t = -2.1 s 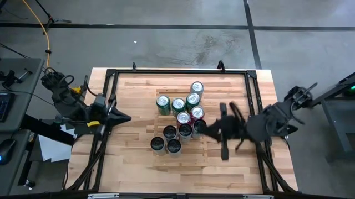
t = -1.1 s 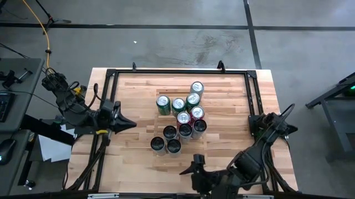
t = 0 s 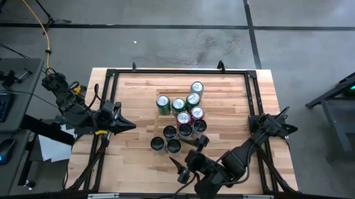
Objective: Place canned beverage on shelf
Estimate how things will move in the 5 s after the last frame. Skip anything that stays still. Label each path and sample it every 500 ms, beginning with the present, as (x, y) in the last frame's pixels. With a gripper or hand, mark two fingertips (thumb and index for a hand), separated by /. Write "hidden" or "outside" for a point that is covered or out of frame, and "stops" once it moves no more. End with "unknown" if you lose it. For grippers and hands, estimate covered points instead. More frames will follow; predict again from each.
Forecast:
silver can with black lid: (174, 148) (176, 151) (177, 154) (179, 157) (194, 153) (199, 150) (200, 147) (204, 144) stops
robot's right gripper: (170, 156)/(180, 140) (170, 151)/(179, 136) (170, 150)/(178, 137) (175, 160)/(180, 148) (200, 162)/(206, 151) (195, 153)/(201, 142) (198, 148)/(205, 138) (201, 144)/(208, 135) (198, 143)/(207, 133) (199, 148)/(207, 136) (204, 149)/(211, 134)

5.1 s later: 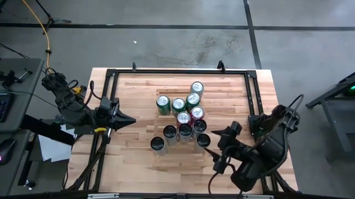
silver can with black lid: (159, 146) (159, 146) (159, 146) (159, 146) (159, 146) (159, 146) (159, 147) (154, 158) (171, 158) (182, 155) (186, 151)
robot's left gripper: (136, 121)/(136, 121) (133, 110)/(131, 118) (139, 117)/(132, 133) (147, 131)/(147, 151) (147, 136)/(150, 153) (152, 138)/(157, 154) (158, 139)/(163, 156) (156, 152)/(156, 164) (170, 151)/(170, 164) (185, 150)/(186, 162) (188, 146)/(189, 158)
robot's right gripper: (204, 147)/(211, 133) (205, 144)/(212, 129) (205, 142)/(213, 127) stops

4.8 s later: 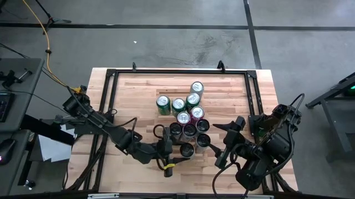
robot's left gripper: (188, 146)/(189, 158) (187, 144)/(189, 159) (187, 144)/(189, 159) (189, 144)/(190, 160) (187, 142)/(188, 160) (146, 155)/(146, 155) (169, 170)/(169, 170) (177, 162)/(177, 162) (181, 157)/(181, 157) (183, 153)/(183, 153) (178, 157)/(178, 157)

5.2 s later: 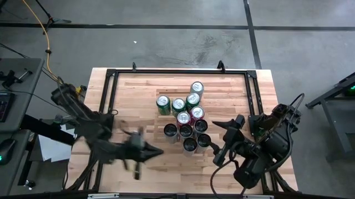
robot's left gripper: (167, 154)/(167, 154) (139, 120)/(139, 120) (142, 116)/(142, 116) (131, 99)/(131, 99) (118, 97)/(118, 97) (121, 104)/(121, 104) (126, 106)/(126, 106) (134, 107)/(133, 107) (137, 108)/(137, 108) stops
robot's right gripper: (203, 136)/(212, 122) (200, 136)/(208, 122) (215, 124)/(218, 118) (218, 125)/(219, 124) (221, 125)/(221, 125) (221, 126)/(221, 126) (223, 124)/(223, 124) (227, 128)/(227, 128) (233, 122)/(233, 122) (235, 107)/(235, 107) (230, 107)/(230, 107)

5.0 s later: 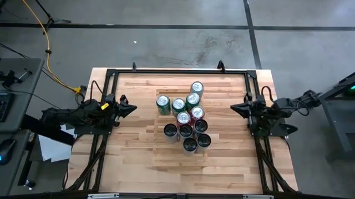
robot's right gripper: (230, 107)/(230, 107) (221, 110)/(221, 110) stops

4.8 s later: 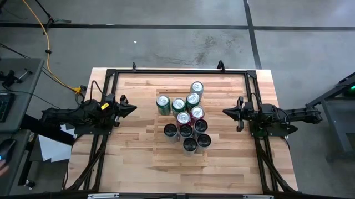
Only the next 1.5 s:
human hand: (0, 167)/(4, 160) (0, 157)/(4, 149) (0, 149)/(4, 140) (0, 150)/(3, 141)

